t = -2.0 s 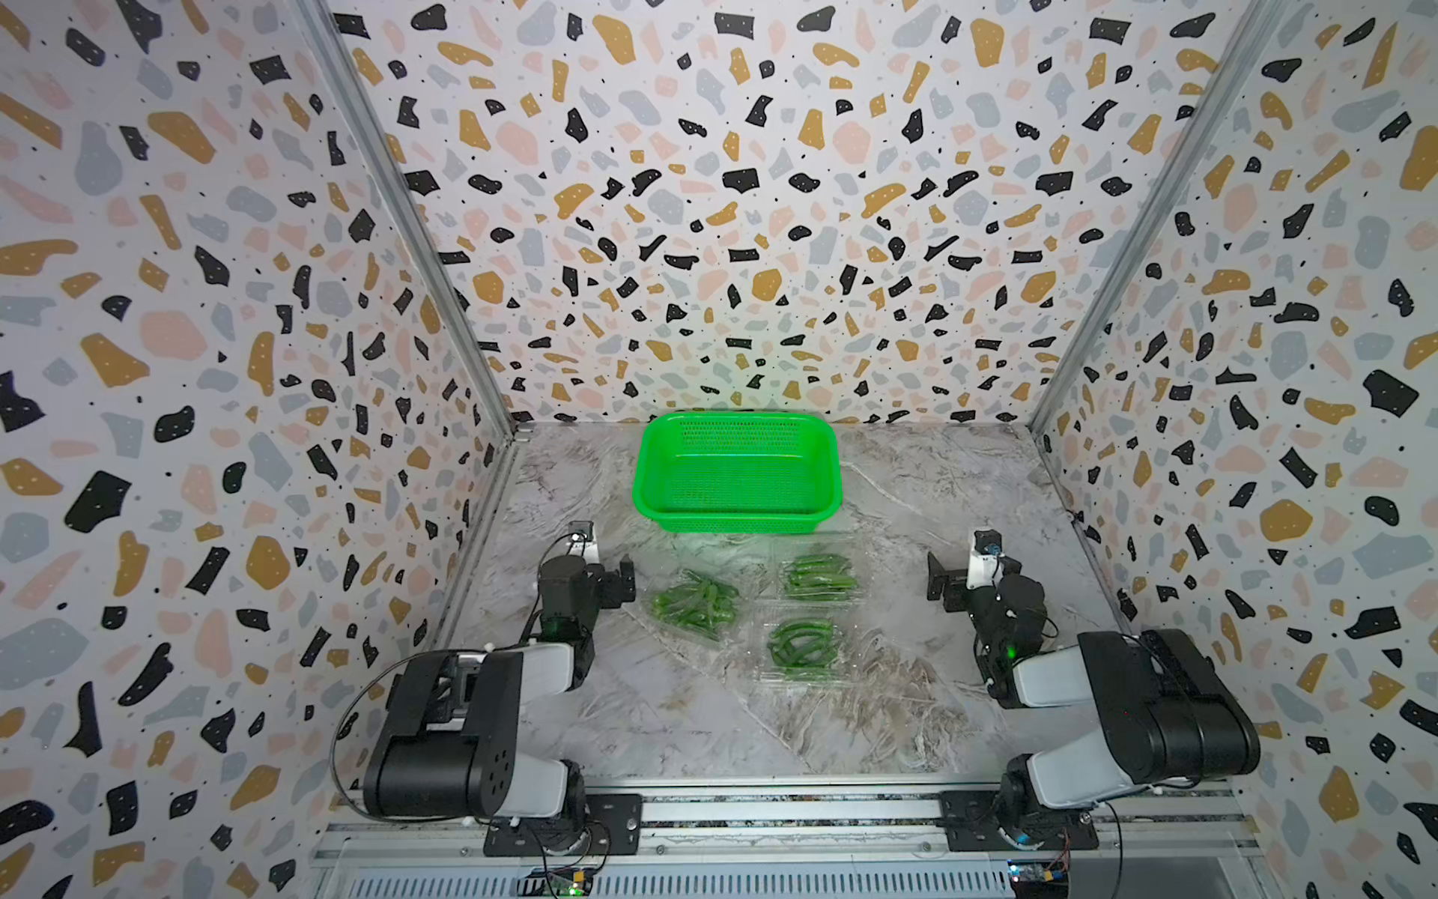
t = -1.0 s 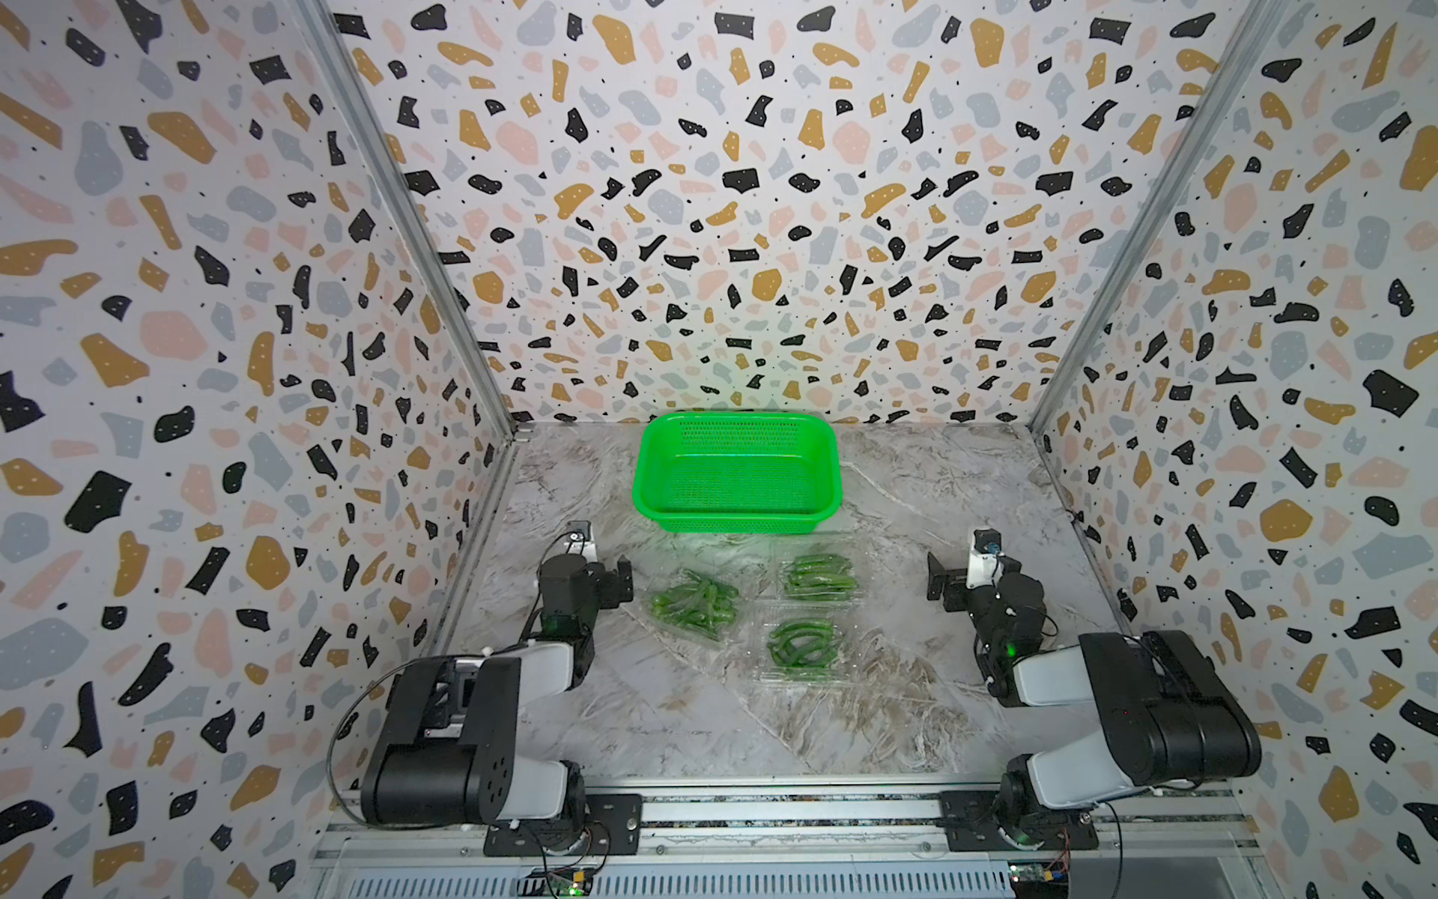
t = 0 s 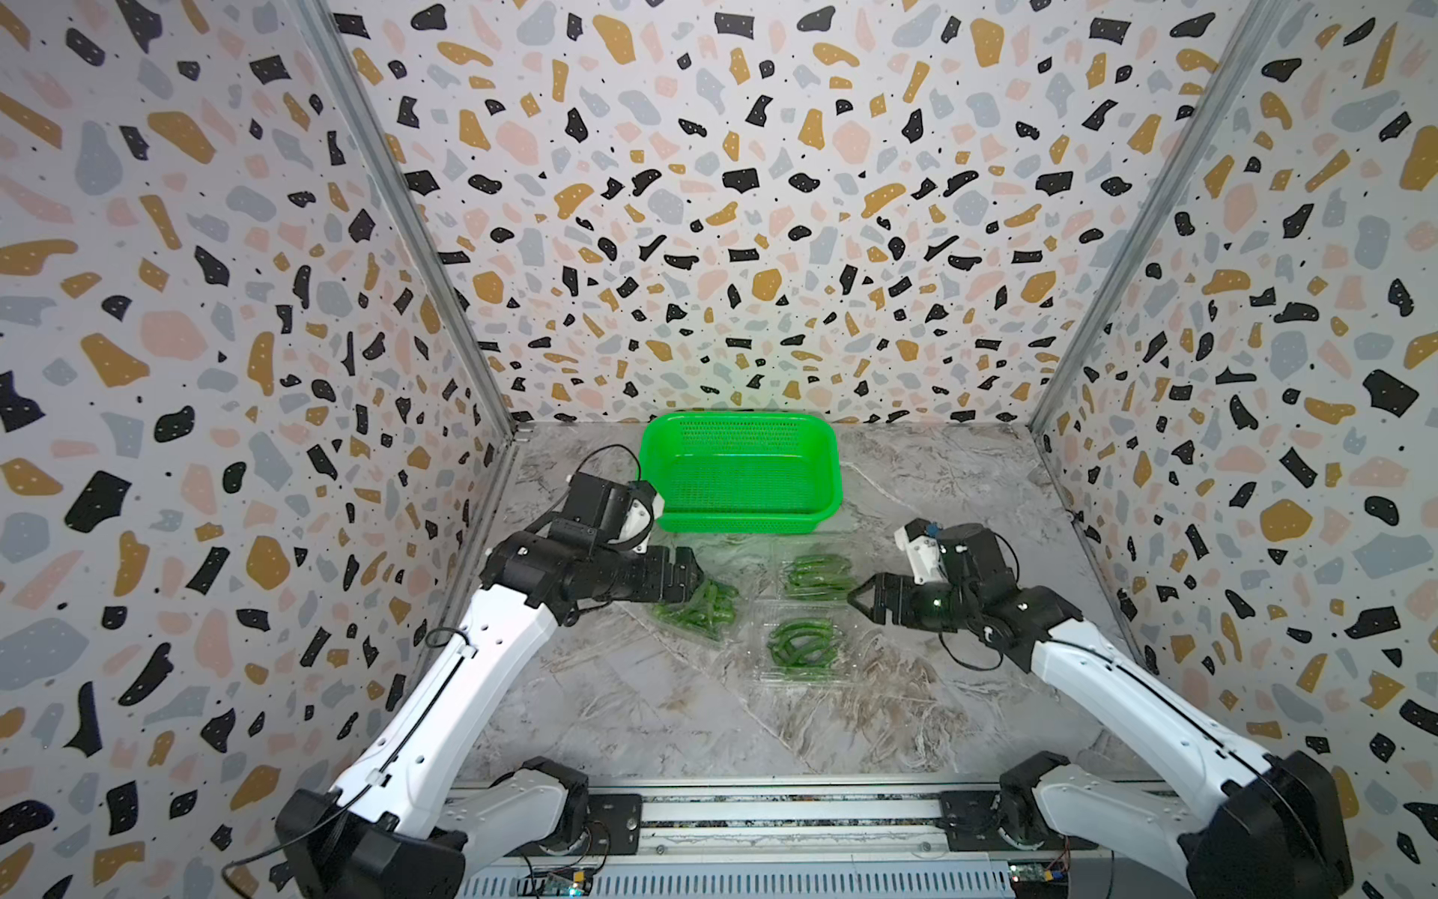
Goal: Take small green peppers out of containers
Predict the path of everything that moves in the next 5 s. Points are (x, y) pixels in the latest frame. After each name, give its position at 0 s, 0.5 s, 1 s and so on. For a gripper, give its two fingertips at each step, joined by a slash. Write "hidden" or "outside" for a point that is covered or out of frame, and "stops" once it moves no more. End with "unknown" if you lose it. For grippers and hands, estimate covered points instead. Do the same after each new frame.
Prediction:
small green pepper: (804, 634) (804, 634) (804, 634) (805, 637) (805, 645) (800, 652) (795, 657) stops
left gripper: (694, 598)/(692, 553) (753, 616)/(764, 573) (793, 627)/(811, 591) (800, 634)/(818, 600) (798, 646)/(816, 610) (794, 654)/(812, 615) (795, 652)/(813, 614) (797, 652)/(815, 614) (801, 652)/(819, 615) (800, 658)/(818, 622) (798, 668)/(816, 632)
right gripper: (867, 618)/(849, 596) (865, 676)/(847, 656) (867, 712)/(849, 697) (870, 709)/(852, 693) (875, 704)/(857, 687) (877, 707)/(861, 691) (878, 711)/(862, 693) (873, 710)/(857, 692) (864, 707)/(848, 689) (861, 701)/(845, 683) (863, 694)/(845, 674)

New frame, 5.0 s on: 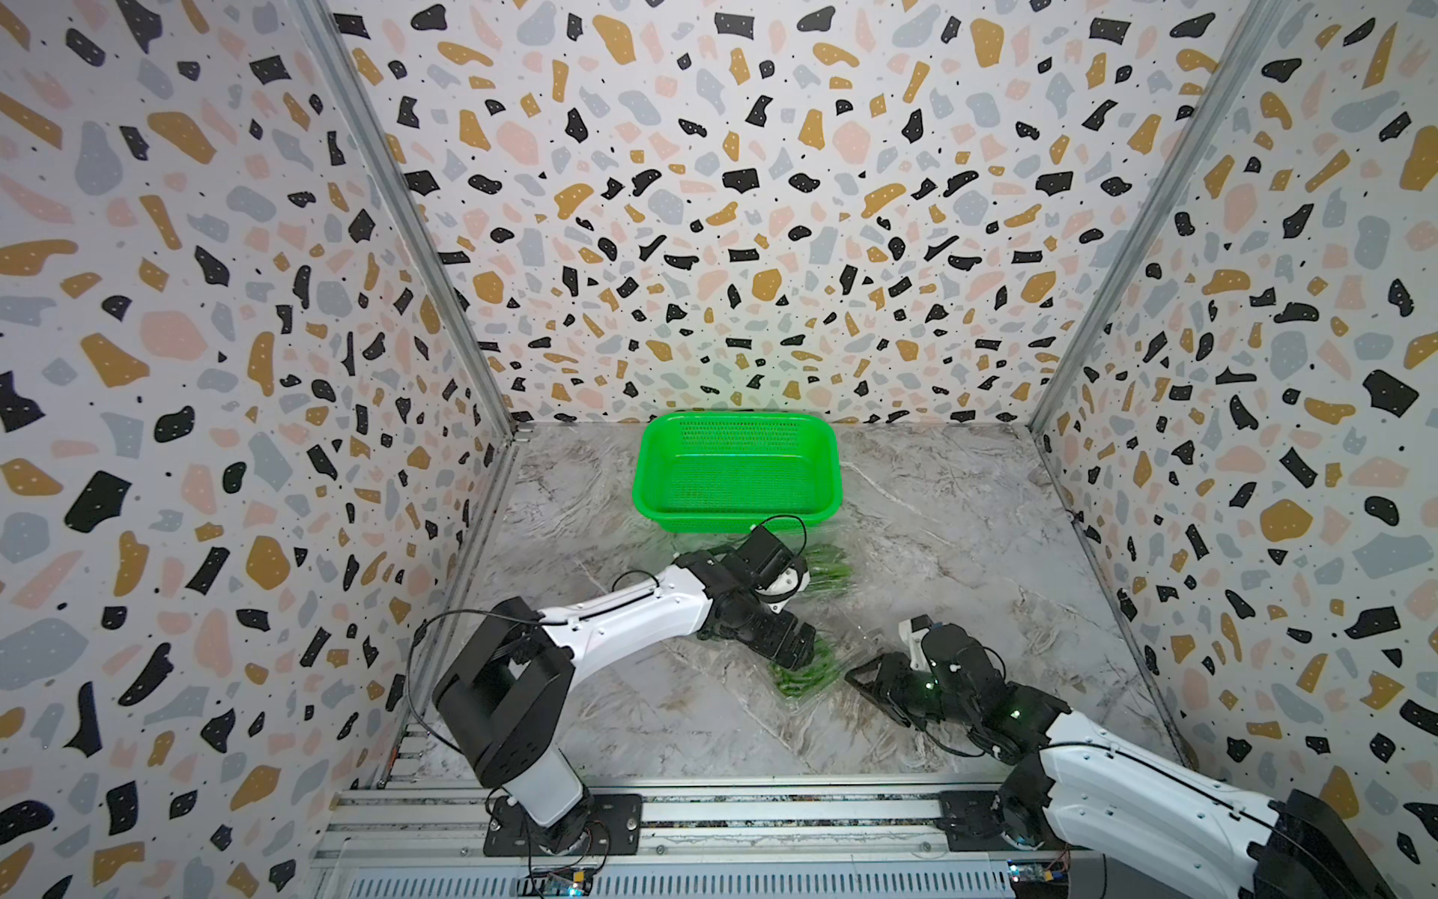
left gripper: (798, 668)/(816, 632) (755, 712)/(775, 676) (784, 685)/(802, 650) (799, 674)/(817, 638) (802, 671)/(820, 635) (801, 670)/(819, 634) (795, 677)/(813, 641) (791, 679)/(810, 643) (799, 664)/(818, 628) stops
right gripper: (863, 694)/(845, 674) (867, 701)/(849, 681) (863, 703)/(845, 683) (864, 693)/(846, 673) (860, 687)/(842, 666) (853, 682)/(836, 663) (858, 680)/(841, 662) (869, 673)/(852, 655) (864, 657)/(848, 639) (855, 659)/(837, 644) (849, 660)/(831, 647)

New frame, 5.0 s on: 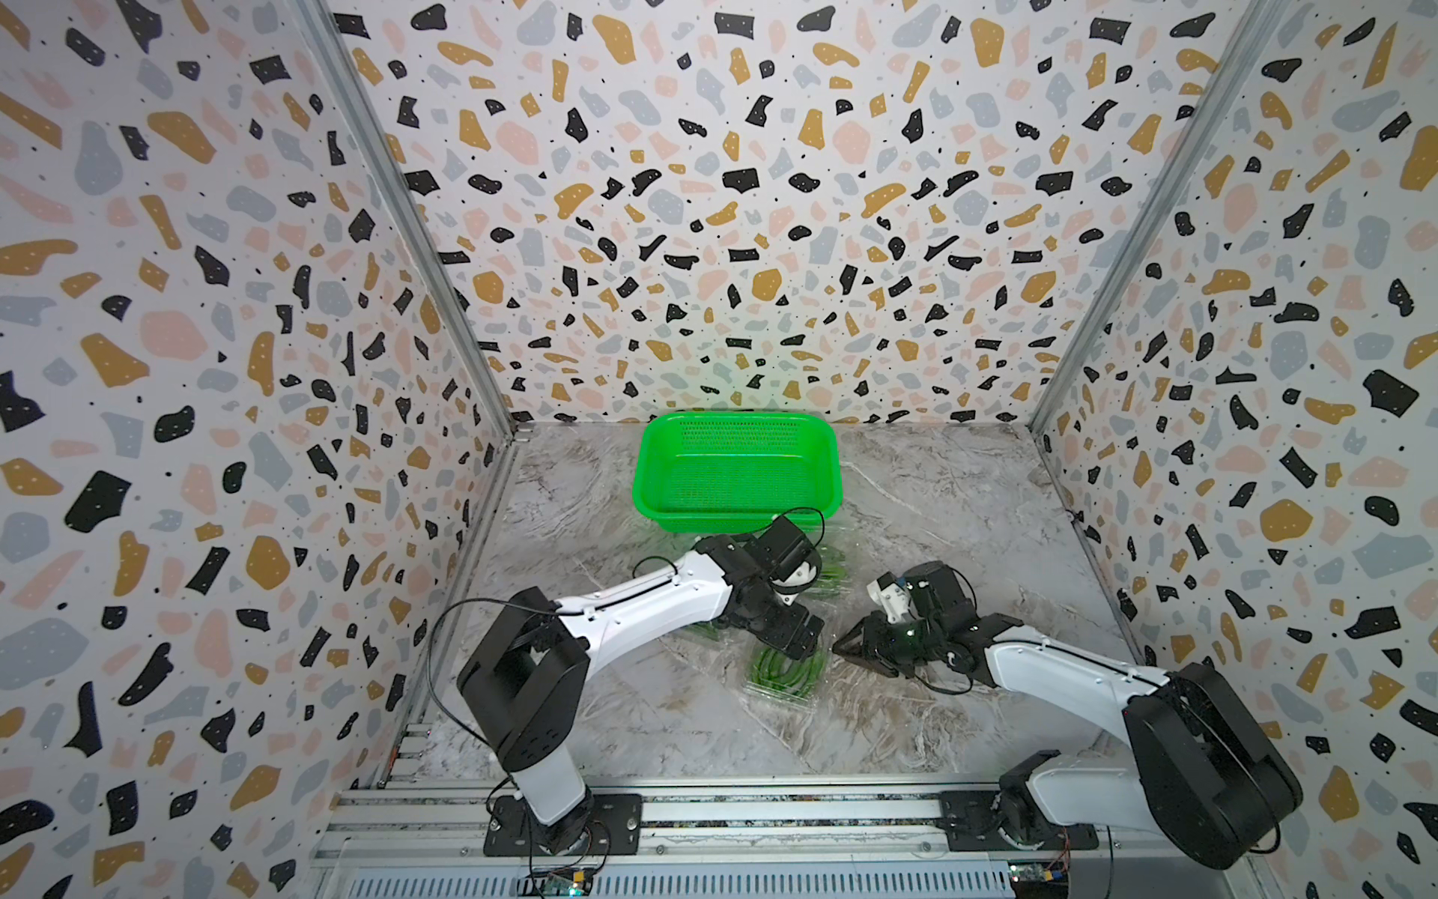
left gripper: (804, 659)/(822, 623) (811, 659)/(829, 623) (818, 656)/(836, 620) (792, 654)/(812, 617) (793, 655)/(810, 617) (798, 644)/(810, 603) (800, 637)/(807, 596) (802, 632)/(804, 591) (804, 632)/(806, 592) (810, 635)/(812, 595) (786, 638)/(797, 594)
right gripper: (849, 661)/(831, 647) (838, 656)/(822, 643) (831, 659)/(816, 645) (838, 656)/(820, 641) (836, 659)/(818, 646) (830, 661)/(812, 650) (826, 662)/(808, 650) (817, 660)/(799, 646) (826, 663)/(808, 650) (838, 670)/(824, 659) (849, 674)/(838, 661)

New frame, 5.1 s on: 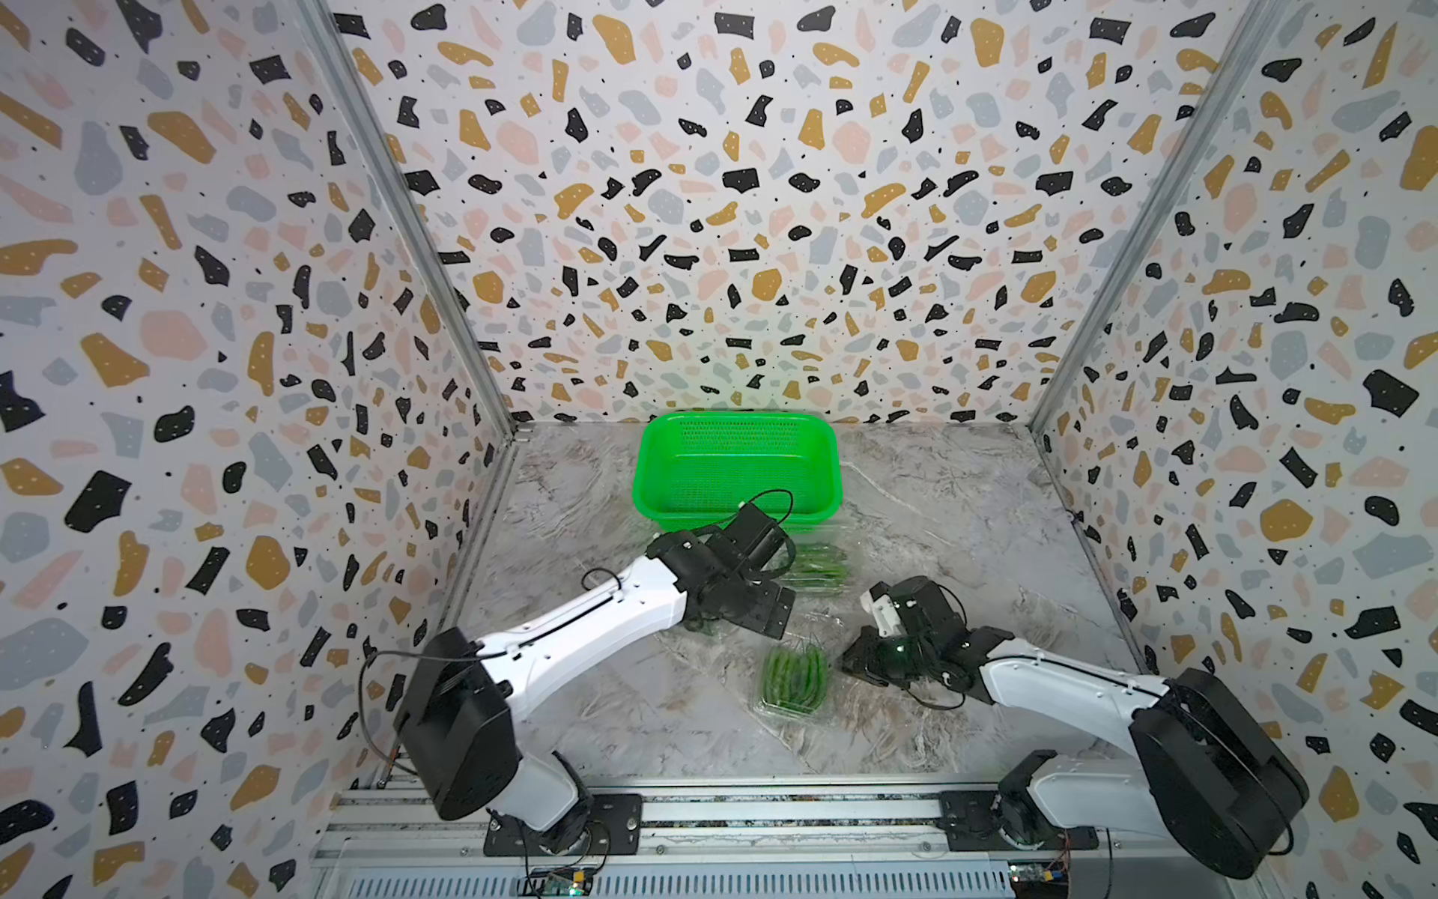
left gripper: (780, 638)/(793, 593) (804, 710)/(829, 672) (818, 722)/(842, 689) (825, 708)/(845, 678) (825, 685)/(844, 658) (773, 680)/(793, 649) (715, 682)/(729, 645) (683, 699)/(692, 659) (677, 705)/(686, 661) (670, 709)/(680, 662) (661, 716)/(671, 669)
right gripper: (852, 674)/(840, 661) (845, 670)/(834, 656) (848, 670)/(837, 657) (855, 674)/(844, 660) (856, 686)/(844, 672) (844, 692)/(831, 677) (826, 697)/(813, 678) (816, 706)/(800, 690) (805, 689)/(785, 679) (818, 680)/(802, 669) (803, 693)/(786, 683)

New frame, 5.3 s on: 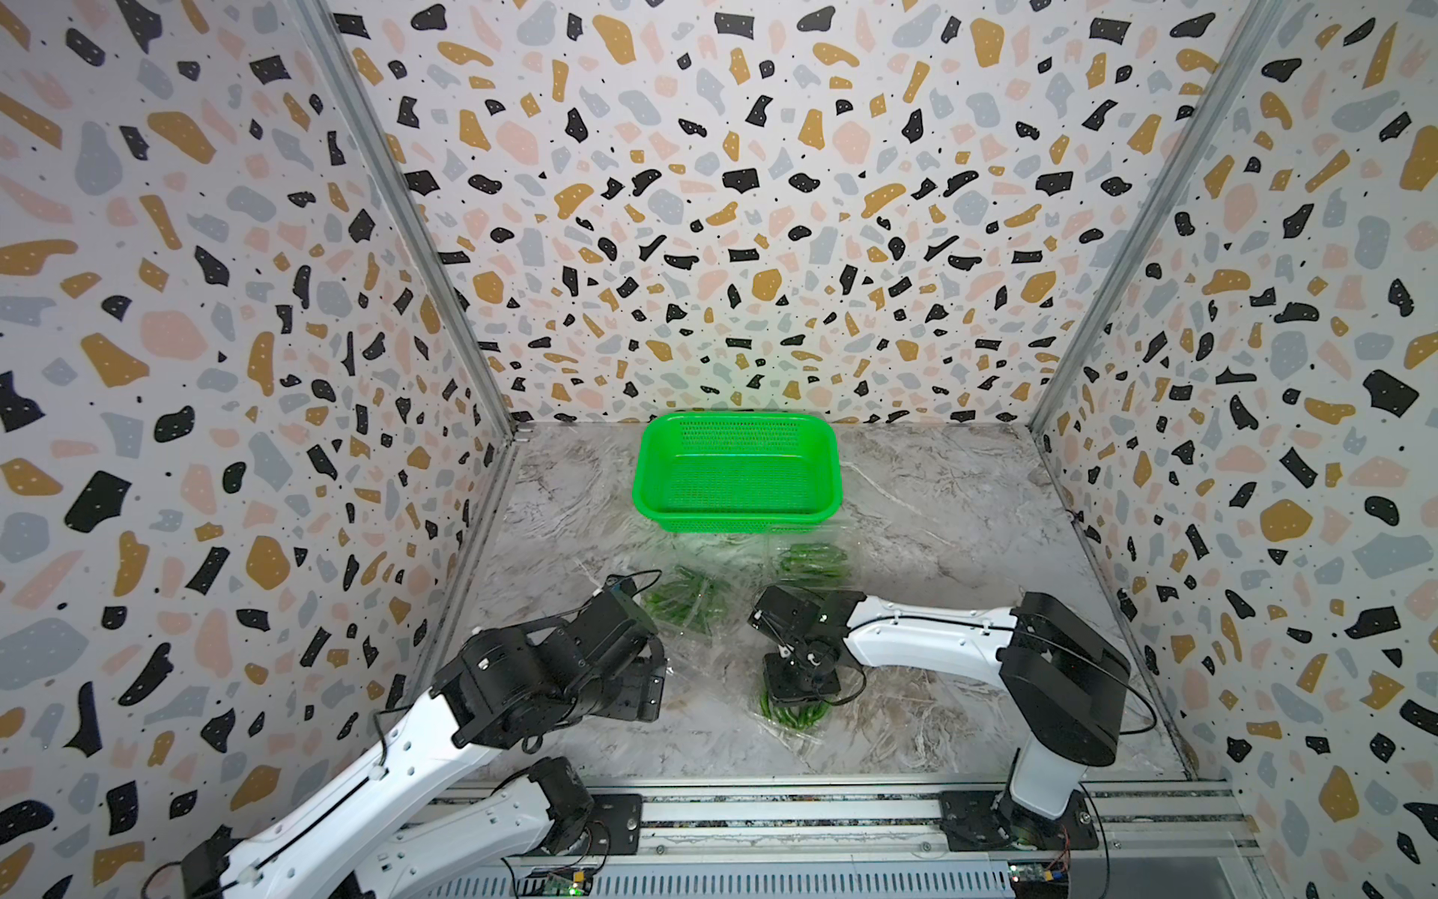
small green pepper: (795, 692) (801, 676) (802, 541) (796, 482) (790, 471) stops
small green pepper: (791, 692) (796, 680) (796, 549) (789, 490) (780, 480) stops
small green pepper: (768, 688) (768, 688) (768, 688) (768, 688) (768, 688) (768, 688) (768, 688) (768, 688) (775, 690) (764, 609) (768, 468)
small green pepper: (782, 690) (782, 690) (782, 690) (782, 690) (782, 690) (782, 690) (782, 690) (782, 690) (784, 690) (786, 614) (781, 472)
left gripper: (654, 721)/(665, 674) (656, 718)/(665, 672) (654, 706)/(663, 659) (654, 699)/(663, 652) (655, 697)/(663, 650) (663, 690)/(670, 642) (669, 691)/(677, 644) (667, 699)/(674, 652) (670, 697)/(676, 652) (676, 690)/(683, 643) (675, 686)/(684, 641)
right gripper: (793, 701)/(775, 692) (804, 683)/(790, 674) (801, 558)/(788, 546) (792, 498)/(782, 485) (780, 470)/(766, 453) (792, 517)/(774, 501) (808, 663)/(788, 651) (800, 699)/(777, 692) (791, 692)/(777, 685) (793, 625)/(780, 614) (787, 488)/(776, 474)

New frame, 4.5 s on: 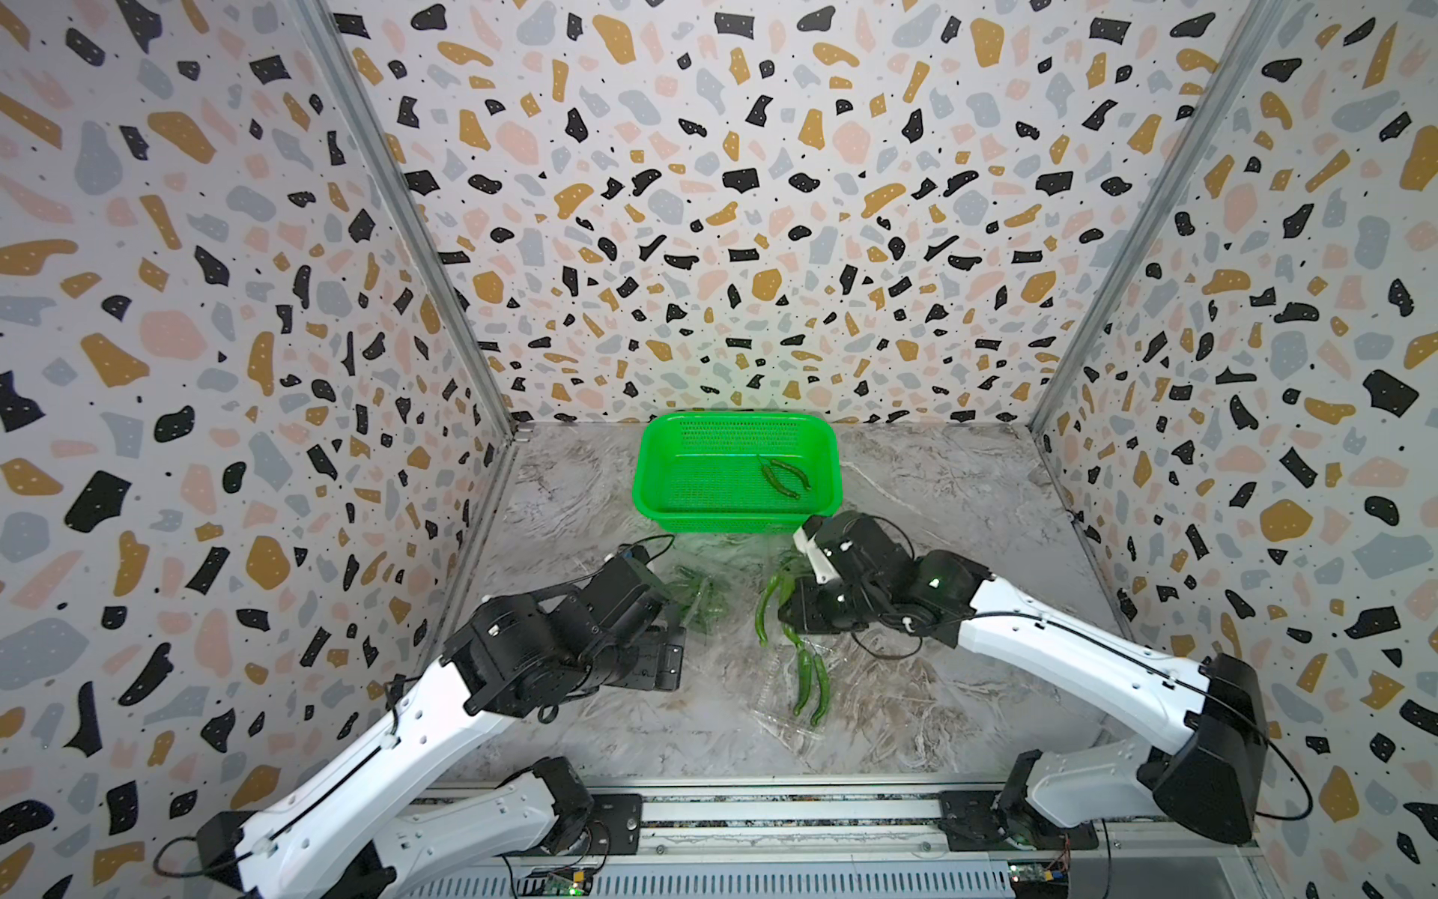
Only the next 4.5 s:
small green pepper: (764, 609) (768, 468) (746, 474) (738, 484) stops
small green pepper: (786, 614) (781, 472) (759, 476) (754, 484) stops
small green pepper: (802, 683) (802, 683) (802, 683) (802, 683) (802, 683) (802, 683) (802, 683) (803, 686) (802, 690) (773, 562)
small green pepper: (820, 690) (820, 690) (820, 690) (820, 690) (820, 690) (820, 690) (820, 690) (816, 691) (811, 694) (784, 569)
left gripper: (676, 690)/(683, 643) (675, 686)/(684, 641) (667, 688)/(676, 643) (666, 688)/(675, 641) (684, 682)/(694, 636) (707, 683)/(720, 638) (719, 683)/(732, 639) (716, 685)/(731, 641) (710, 688)/(726, 643) (701, 685)/(715, 641)
right gripper: (793, 625)/(780, 614) (787, 488)/(776, 474) (765, 484)/(755, 471) (784, 467)/(768, 454) (810, 571)/(789, 561) (822, 661)/(800, 655) (820, 675)/(796, 673) (814, 676)/(796, 675) (807, 679)/(793, 676) (786, 555)/(775, 546)

